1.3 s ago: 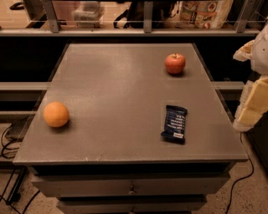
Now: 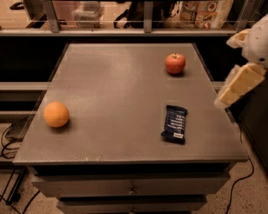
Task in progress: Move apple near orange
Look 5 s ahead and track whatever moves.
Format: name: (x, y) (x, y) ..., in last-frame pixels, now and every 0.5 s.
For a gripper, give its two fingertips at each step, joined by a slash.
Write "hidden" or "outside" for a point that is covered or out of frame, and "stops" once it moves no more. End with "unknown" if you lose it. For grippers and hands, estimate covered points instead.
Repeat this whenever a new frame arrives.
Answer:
red apple: (175, 64) (175, 64) (175, 64) (175, 64) (175, 64) (175, 64) (174, 64) (171, 56) (162, 44) (157, 38) (145, 43)
robot gripper: (218, 104)/(228, 43) (210, 92)/(222, 37) (195, 82)/(213, 34) (180, 74)/(202, 33) (169, 70)/(191, 36) (165, 73)/(181, 48) (167, 73)/(176, 59) (164, 66)/(171, 52) (158, 57)/(163, 40) (153, 53)/(158, 34) (143, 58)/(147, 39)

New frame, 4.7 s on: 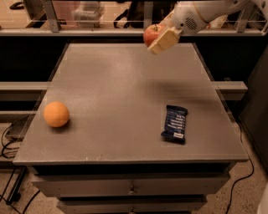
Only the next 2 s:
red apple: (155, 36) (137, 50) (111, 71) (93, 93) (86, 107)
robot gripper: (151, 51)/(156, 32) (135, 65)/(138, 45) (112, 86)/(111, 64) (95, 108)/(93, 85) (88, 122)/(85, 97)

